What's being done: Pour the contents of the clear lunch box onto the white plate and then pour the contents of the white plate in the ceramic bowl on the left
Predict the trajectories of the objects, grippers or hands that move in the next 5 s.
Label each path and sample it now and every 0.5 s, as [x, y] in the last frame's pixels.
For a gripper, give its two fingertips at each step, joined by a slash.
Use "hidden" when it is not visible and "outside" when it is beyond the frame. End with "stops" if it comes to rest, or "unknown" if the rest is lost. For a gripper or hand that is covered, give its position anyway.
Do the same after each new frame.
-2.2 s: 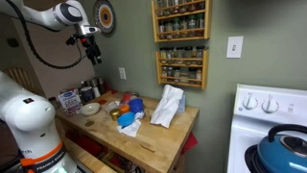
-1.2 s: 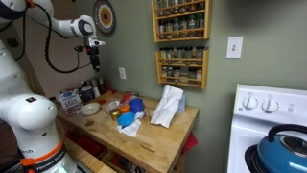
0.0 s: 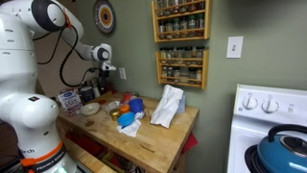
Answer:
clear plastic lunch box: [112, 107] [112, 107] [112, 107] [112, 107] [112, 106] [109, 99] [104, 90] stops
gripper: [103, 93]/[103, 91] [106, 102]/[108, 99] [109, 105]/[112, 102] [112, 105]/[114, 104] [113, 105]/[113, 104] [110, 95]/[110, 95] [104, 85]/[104, 84] [104, 85]/[104, 84] [107, 86]/[107, 85] [107, 86]/[107, 85] [103, 85]/[103, 84]

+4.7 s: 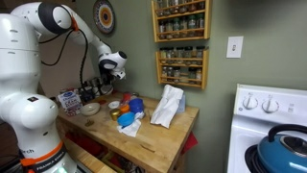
clear plastic lunch box: [107, 89] [106, 89] [107, 88] [108, 88] [109, 89] [110, 90] [111, 90] [113, 92] [114, 93] stops
gripper: [106, 85]/[106, 84] [103, 85]/[102, 84] [105, 85]/[104, 84] [104, 83]/[103, 82] [103, 81]/[102, 80] [104, 79]/[104, 78] [104, 79]/[104, 78] [105, 79]/[104, 78] [106, 79]/[105, 78] [107, 78]/[107, 77] [108, 78]/[108, 77]

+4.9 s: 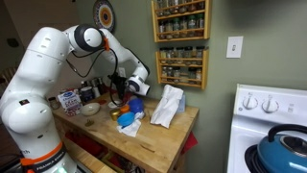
clear plastic lunch box: [115, 94] [115, 94] [113, 92] [107, 86] [105, 84] [106, 84] [109, 86] [113, 89] [116, 92] [115, 94] [114, 95]
gripper: [108, 78]/[108, 77] [108, 78]/[108, 77] [108, 78]/[107, 77] [104, 80]/[104, 79] [103, 80]/[103, 78] [106, 80]/[105, 79] [105, 83]/[105, 82] [112, 89]/[111, 88] [113, 90]/[112, 90] [113, 92]/[111, 91] [113, 89]/[107, 87]

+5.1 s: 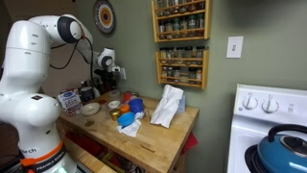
small white plate: [114, 105] [114, 105] [114, 105] [114, 105] [114, 105] [114, 105] [114, 105] [113, 104] [112, 103] [111, 100] [103, 97]
gripper: [113, 89]/[105, 86] [112, 99]/[104, 96] [111, 105]/[104, 100] [113, 106]/[107, 101] [113, 108]/[109, 102] [113, 108]/[110, 104] [112, 109]/[111, 106] [112, 108]/[112, 107] [112, 106]/[112, 106] [112, 102]/[112, 102] [104, 98]/[103, 98]

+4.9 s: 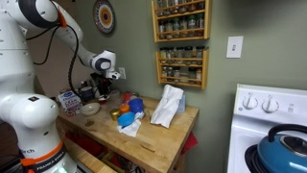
small white plate: [104, 98] [99, 96] [93, 97] [89, 97] [89, 99] [87, 98] [86, 98] [86, 97] [84, 96] [85, 97] [87, 98]
gripper: [106, 98]/[105, 98] [101, 97]/[100, 97] [97, 96]/[97, 96] [90, 94]/[90, 94] [91, 96]/[91, 96] [89, 94]/[89, 94] [87, 93]/[87, 93] [88, 92]/[87, 93] [84, 90]/[84, 91] [86, 90]/[85, 90] [87, 92]/[87, 92]

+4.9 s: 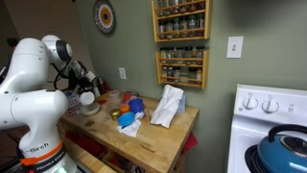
small white plate: [87, 99] [87, 96] [87, 94] [87, 93] [92, 93] [100, 95] [102, 96] [109, 98] [113, 103] stops
gripper: [87, 92]/[87, 92] [86, 89]/[86, 90] [87, 88]/[87, 89] [86, 86]/[86, 86] [92, 86]/[92, 86] [101, 90]/[101, 90] [102, 90]/[101, 91] [110, 93]/[110, 94] [115, 101]/[114, 101] [110, 98]/[108, 98] [97, 88]/[97, 86]

